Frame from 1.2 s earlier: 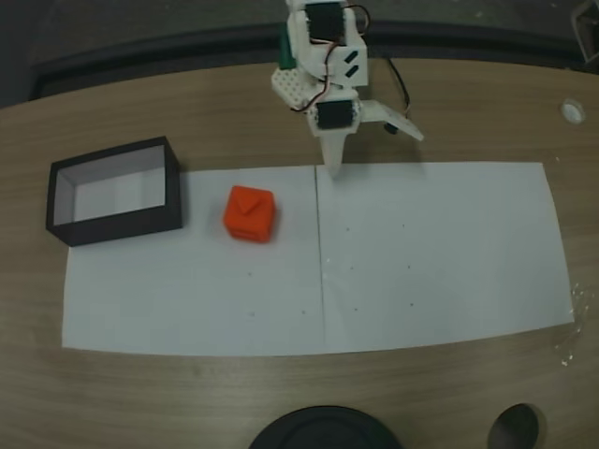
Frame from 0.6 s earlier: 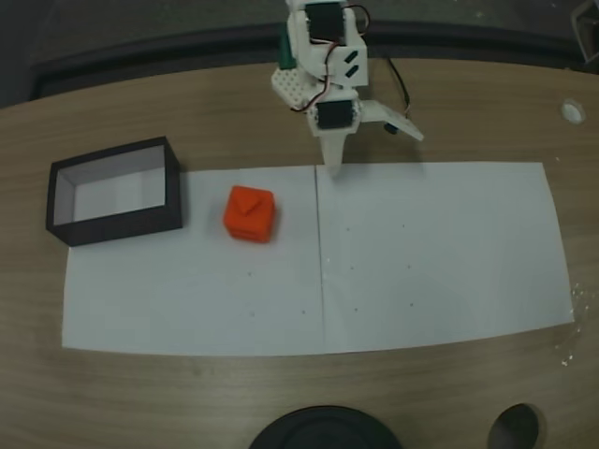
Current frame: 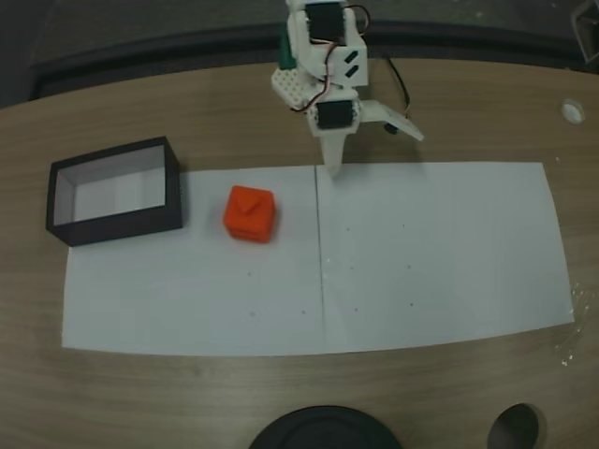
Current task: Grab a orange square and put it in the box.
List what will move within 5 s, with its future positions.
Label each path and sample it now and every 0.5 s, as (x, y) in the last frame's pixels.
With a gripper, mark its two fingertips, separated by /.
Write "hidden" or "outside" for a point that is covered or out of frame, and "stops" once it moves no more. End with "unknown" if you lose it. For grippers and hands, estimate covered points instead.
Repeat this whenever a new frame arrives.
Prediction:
orange cube: (249, 214) (249, 214) (249, 214) (249, 214) (249, 214) (249, 214) (249, 214) (214, 205) (169, 194) (144, 192) (120, 189)
gripper: (339, 192)/(339, 192) (339, 192)/(339, 192) (308, 200)/(308, 198) (250, 137)/(262, 148) (254, 180)/(271, 154) (250, 217)/(269, 174) (239, 227)/(261, 184) (239, 237)/(249, 216) (103, 186)/(128, 175) (40, 140)/(65, 134) (64, 183)/(86, 174)

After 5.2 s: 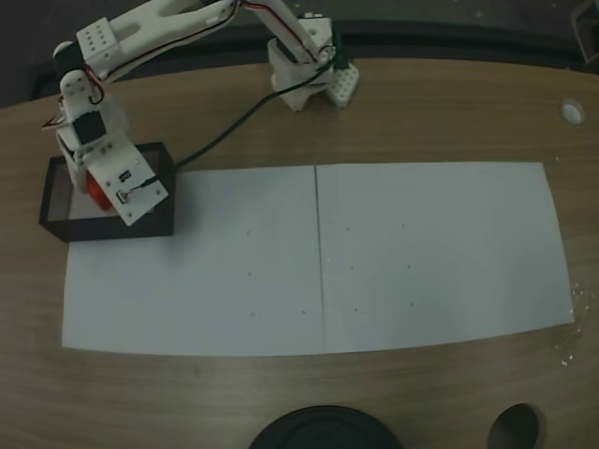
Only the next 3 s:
gripper: (71, 192)/(101, 177) (69, 185)/(83, 178) (253, 154)/(253, 154) (346, 35)/(346, 35) outside (344, 24)/(344, 24) (344, 167)/(344, 167)

